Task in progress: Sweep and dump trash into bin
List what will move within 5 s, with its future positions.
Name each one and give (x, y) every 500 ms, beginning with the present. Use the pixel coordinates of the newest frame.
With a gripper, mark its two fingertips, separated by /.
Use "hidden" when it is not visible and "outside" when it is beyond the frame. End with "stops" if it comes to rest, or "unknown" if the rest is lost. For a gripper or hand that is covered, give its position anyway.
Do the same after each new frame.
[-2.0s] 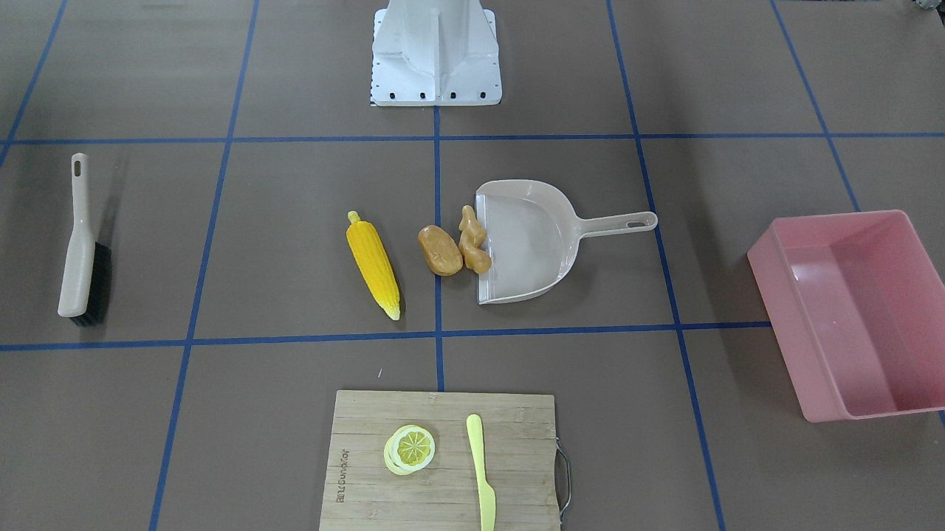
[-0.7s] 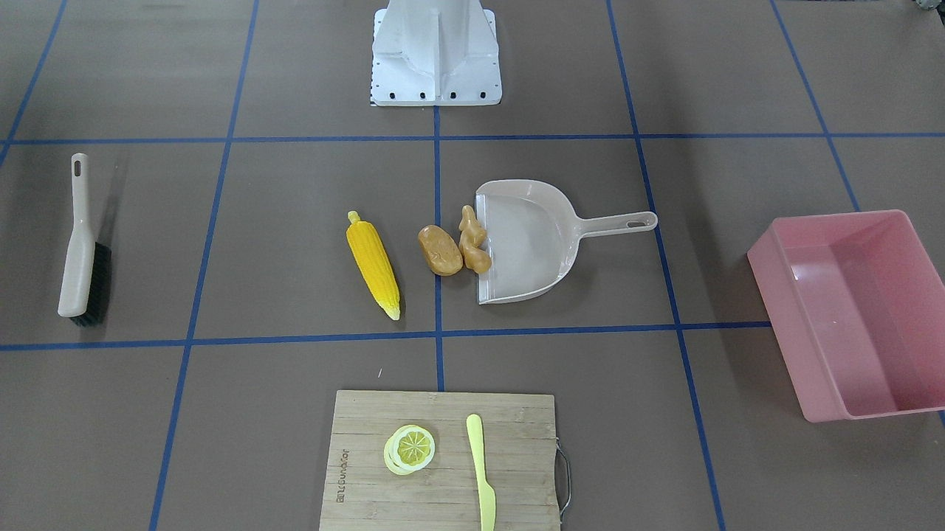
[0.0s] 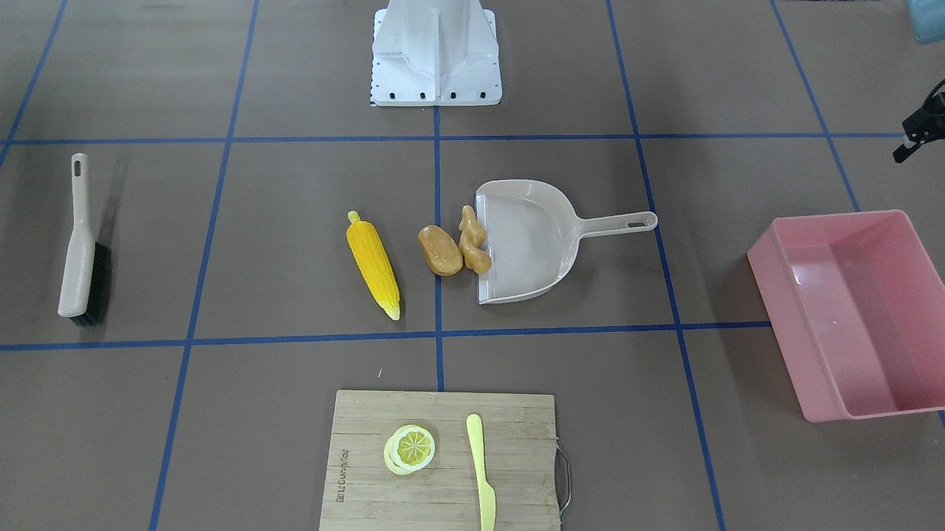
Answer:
white brush with black bristles: (83, 249) (83, 249) (83, 249) (83, 249) (83, 249) (83, 249) (80, 250) (74, 250) (79, 252) (160, 261) (229, 266)
robot's left gripper: outside/(895, 159) (860, 198)/(807, 171) (749, 193)/(704, 155) (675, 187)/(642, 143) (657, 219)/(640, 178) (648, 238)/(632, 196) (638, 251)/(622, 208) (626, 247)/(612, 206) (616, 241)/(605, 199) stops
robot's right gripper: outside outside outside (78, 195)/(24, 202) (102, 192)/(49, 199) (105, 200)/(51, 207) (114, 204)/(64, 210) (103, 206)/(87, 208) (101, 203)/(86, 204) (167, 213)/(151, 216) (228, 215)/(212, 220)

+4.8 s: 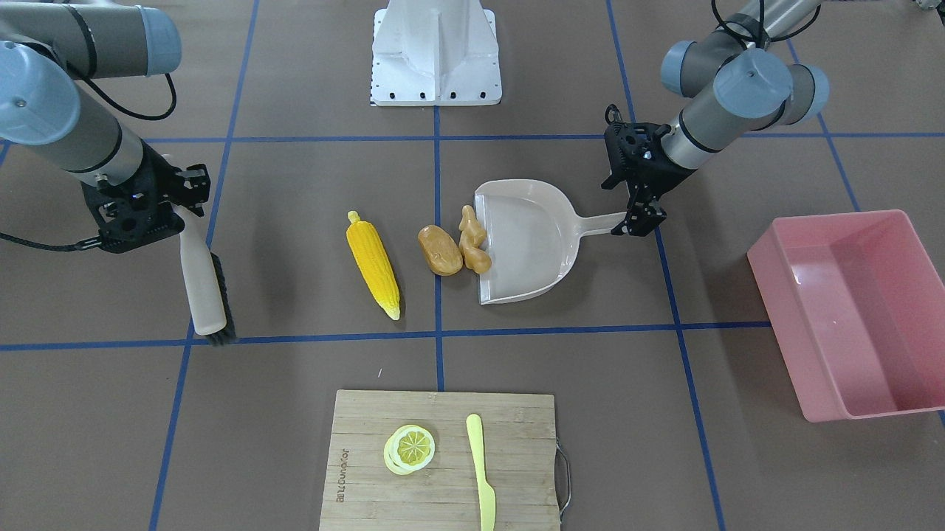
white brush with black bristles: (201, 265) (259, 267) (300, 257) (335, 248) (363, 244) (391, 253) (417, 255) (439, 240) (460, 225) (478, 217) (493, 213)
yellow corn cob: (374, 265) (374, 265) (374, 265) (378, 265) (393, 261) (418, 259) (442, 256) (464, 250) (487, 243) (504, 240) (518, 240)
brown potato: (440, 251) (440, 251) (440, 251) (440, 251) (440, 251) (453, 249) (469, 248) (493, 248) (517, 248) (534, 252) (546, 260)
tan ginger root: (474, 242) (474, 242) (474, 242) (474, 242) (474, 242) (482, 238) (494, 232) (510, 225) (526, 217) (539, 217) (549, 222)
robot's right gripper: (199, 213)/(182, 218) (252, 217)/(236, 222) (301, 209)/(286, 213) (330, 196)/(316, 199) (357, 193)/(343, 197) (390, 208)/(377, 211) (417, 210)/(404, 213) (440, 196)/(427, 199) (465, 179)/(452, 182) (489, 170)/(476, 173) (509, 167)/(496, 170)

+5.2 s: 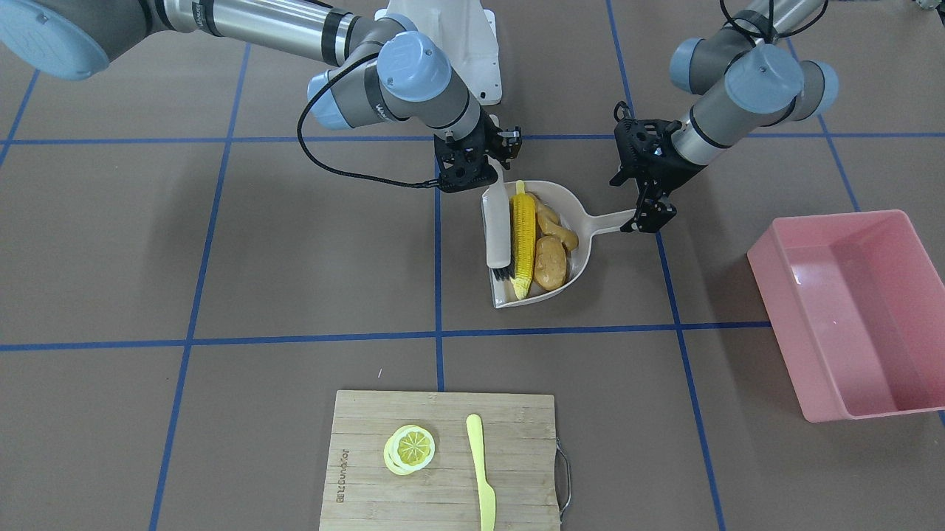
white brush with black bristles: (498, 212) (459, 221) (420, 229) (354, 235) (218, 237) (81, 239) (43, 239) (25, 240) (6, 240) stops
white dustpan: (551, 240) (551, 240) (551, 240) (550, 240) (549, 240) (548, 239) (573, 239) (602, 238) (632, 238) (720, 235) (818, 231)
yellow corn cob: (523, 240) (519, 241) (516, 242) (514, 242) (513, 241) (512, 241) (539, 241) (570, 242) (602, 243) (699, 245) (808, 246)
brown potato: (549, 263) (549, 263) (548, 263) (548, 262) (548, 261) (548, 260) (577, 259) (611, 258) (646, 257) (742, 249) (849, 240)
tan ginger root: (552, 224) (551, 224) (550, 223) (549, 222) (548, 221) (547, 220) (571, 219) (600, 218) (629, 217) (714, 214) (808, 210)
robot's left gripper: (622, 231)/(611, 188) (624, 234)/(613, 191) (626, 240)/(614, 198) (625, 240)/(614, 202) (621, 234)/(613, 210) (617, 230)/(613, 215) (618, 230)/(613, 214) (636, 229)/(630, 213) (704, 217)/(694, 202) (807, 191)/(791, 177) (914, 159)/(895, 147)
robot's right gripper: (509, 168)/(496, 171) (497, 173)/(484, 176) (470, 178)/(457, 180) (385, 189)/(370, 190) (233, 188)/(217, 189) (109, 188)/(92, 189) (65, 185)/(49, 185) (33, 184)/(18, 184) (26, 187)/(11, 188) (18, 187)/(3, 188) (18, 193)/(3, 194)

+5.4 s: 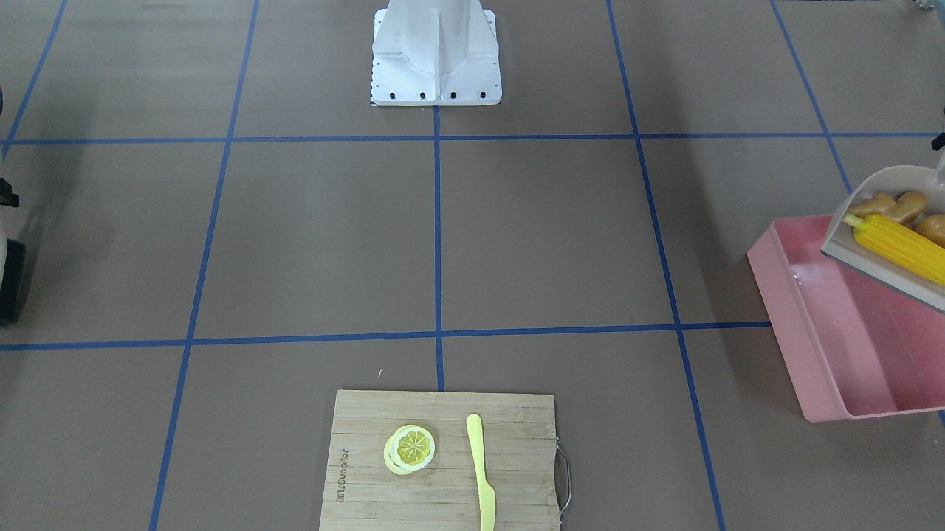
white dustpan: (904, 229) (912, 230) (921, 232) (900, 231) (856, 227) (798, 221) (628, 195) (580, 211) (550, 222) stops
yellow corn cob: (902, 248) (896, 305) (889, 361) (885, 386) stops
brown potato: (942, 232) (919, 276) (895, 321) (883, 334) (882, 323) (880, 313) stops
tan ginger root: (890, 207) (867, 241) (844, 276) (827, 290) (815, 287) (803, 285) stops
robot's left gripper: (944, 157)/(926, 148) outside/(943, 146) outside outside outside (892, 166)/(873, 151) (710, 192)/(704, 177) (635, 219)/(632, 204) (618, 229)/(616, 214) (615, 232)/(612, 210) (656, 241)/(645, 197)
robot's right gripper: (19, 202)/(5, 203) (26, 203)/outside (29, 203)/outside (17, 213)/outside outside outside outside outside outside stops

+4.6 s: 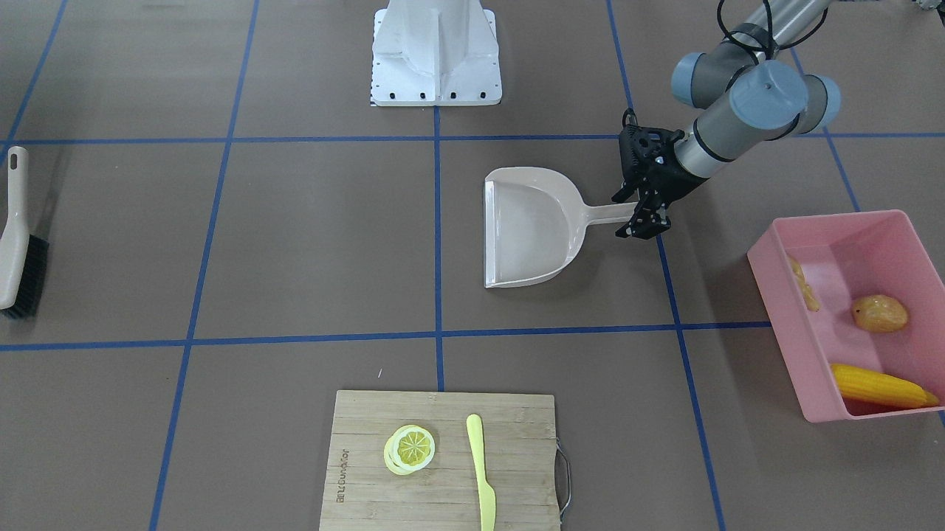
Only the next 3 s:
robot's left gripper: (617, 235)/(614, 206) (681, 240)/(666, 196) (864, 219)/(815, 182) outside/(926, 143) outside outside outside

